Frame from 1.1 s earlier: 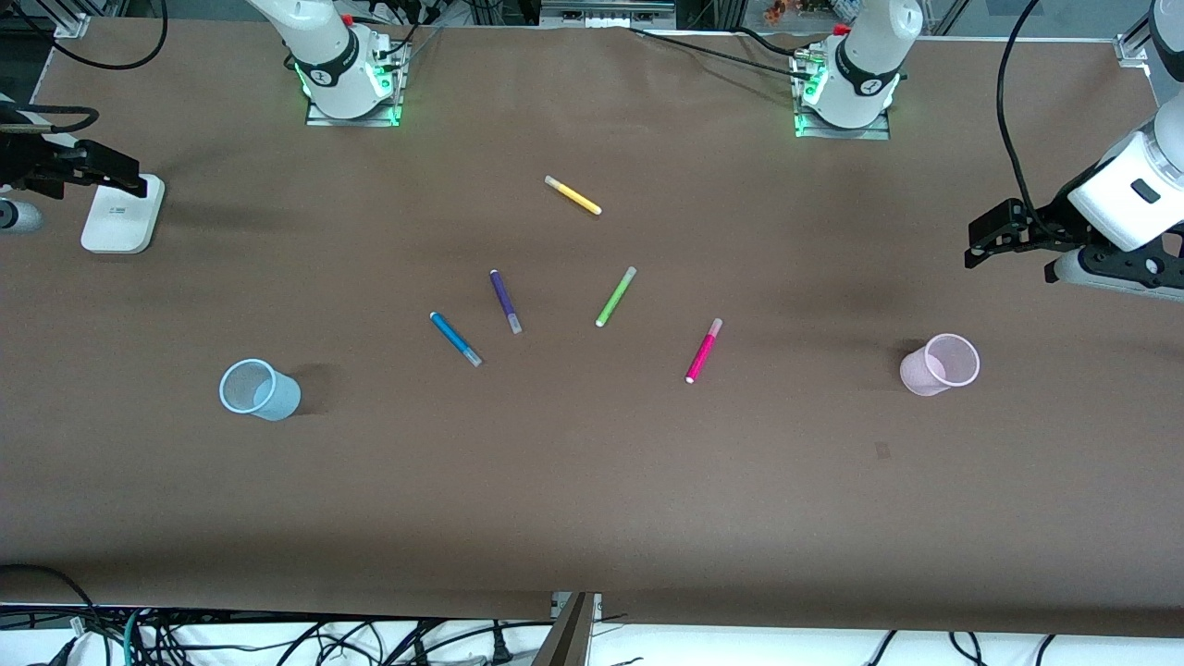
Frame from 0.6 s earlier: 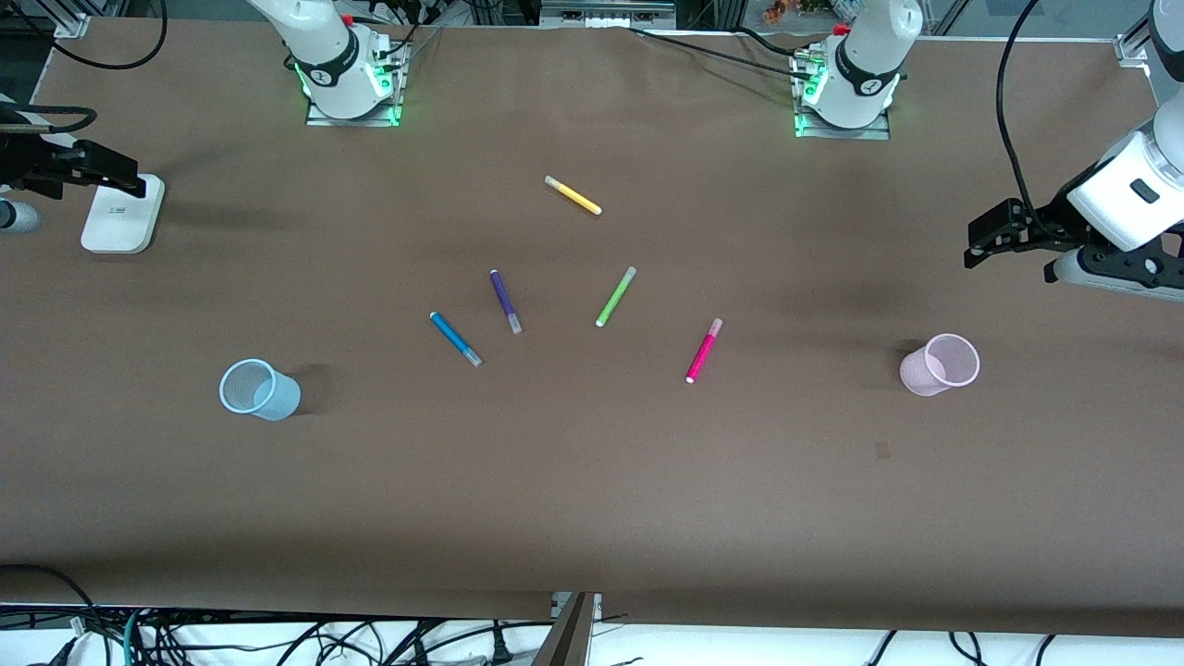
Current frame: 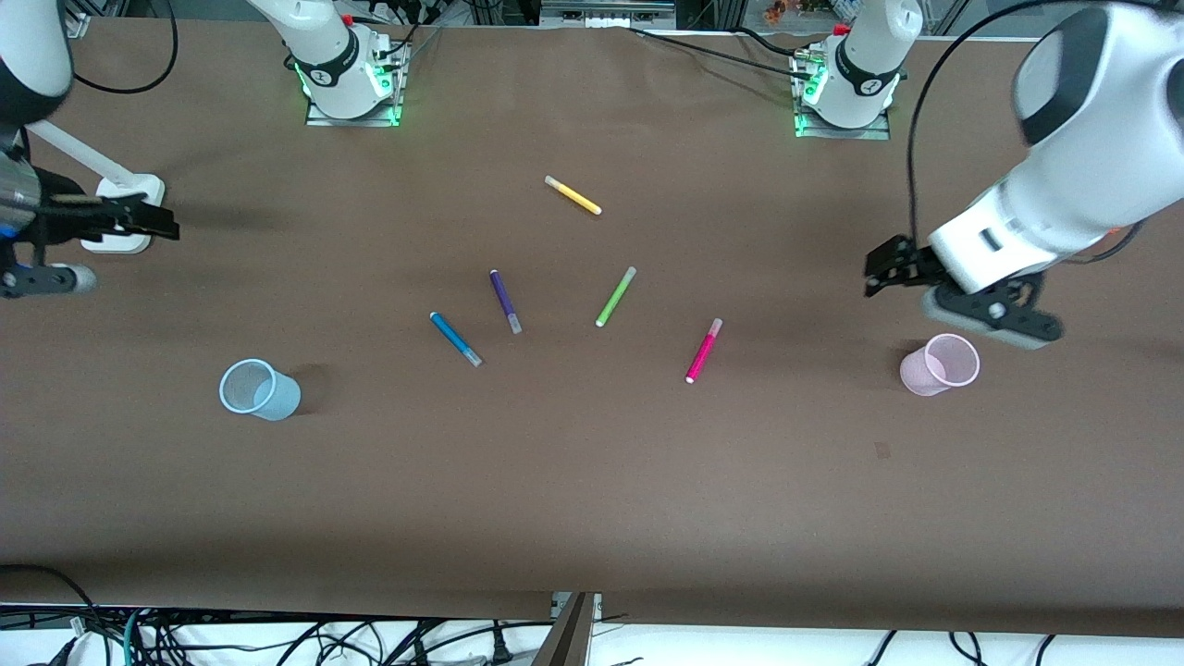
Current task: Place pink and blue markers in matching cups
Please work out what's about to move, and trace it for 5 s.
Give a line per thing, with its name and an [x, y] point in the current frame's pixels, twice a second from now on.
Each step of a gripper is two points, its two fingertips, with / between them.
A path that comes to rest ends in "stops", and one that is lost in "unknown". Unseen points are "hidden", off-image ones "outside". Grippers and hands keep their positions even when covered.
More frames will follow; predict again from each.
blue marker: [455, 339] [455, 339] hidden hidden hidden hidden hidden hidden hidden [261, 387] [252, 384]
pink marker: [703, 350] [703, 350] [703, 350] [703, 350] [703, 350] [725, 349] [784, 342] [911, 324] hidden hidden hidden
robot's left gripper: [869, 290]/[935, 312] [775, 333]/[832, 357] [712, 350]/[761, 372] [696, 332]/[740, 354] [698, 327]/[733, 344] [712, 335]/[720, 339] [776, 308]/[786, 311] [923, 280]/[934, 285] [1013, 298]/[1023, 305] [1013, 308]/[1022, 315] [1012, 319]/[1021, 327]
robot's right gripper: [104, 235]/[175, 233] [207, 303]/[270, 293] [336, 346]/[389, 326] [407, 367]/[453, 344] [437, 372]/[480, 349] [440, 365]/[480, 345] [457, 359]/[465, 355] [426, 366]/[434, 362] [310, 390]/[316, 381] [278, 394]/[283, 385] [272, 397]/[275, 387]

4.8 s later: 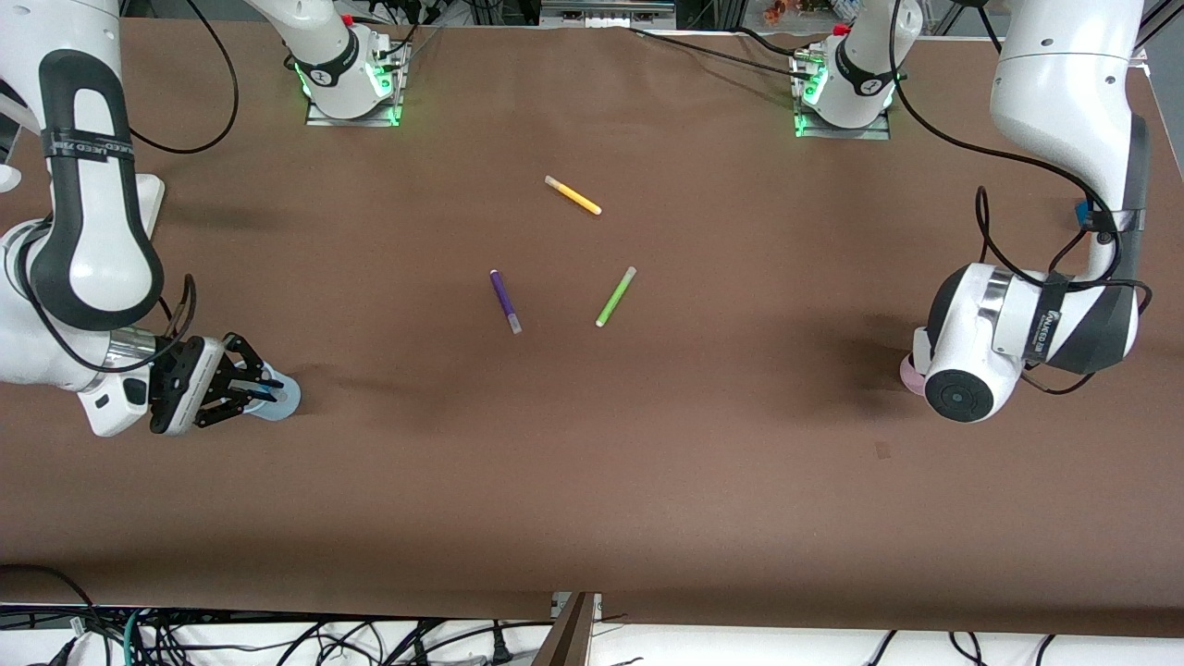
robot's left gripper: [1006, 313]/[1015, 320] [1006, 324]/[1014, 332] [983, 323]/[1021, 356] [946, 331]/[1009, 362] [954, 332]/[1029, 354] [952, 274]/[1026, 293] [942, 264]/[1013, 283] [950, 256]/[1020, 274] [953, 257]/[1023, 275] [974, 268]/[1044, 282] [940, 263]/[1009, 281]
robot's right gripper: [274, 397]/[278, 387] [264, 395]/[267, 385] [266, 396]/[268, 386] [254, 411]/[265, 376] [223, 404]/[241, 350] [176, 369]/[207, 326] [129, 292]/[188, 275] [89, 201]/[160, 194] [47, 168]/[124, 165] stops

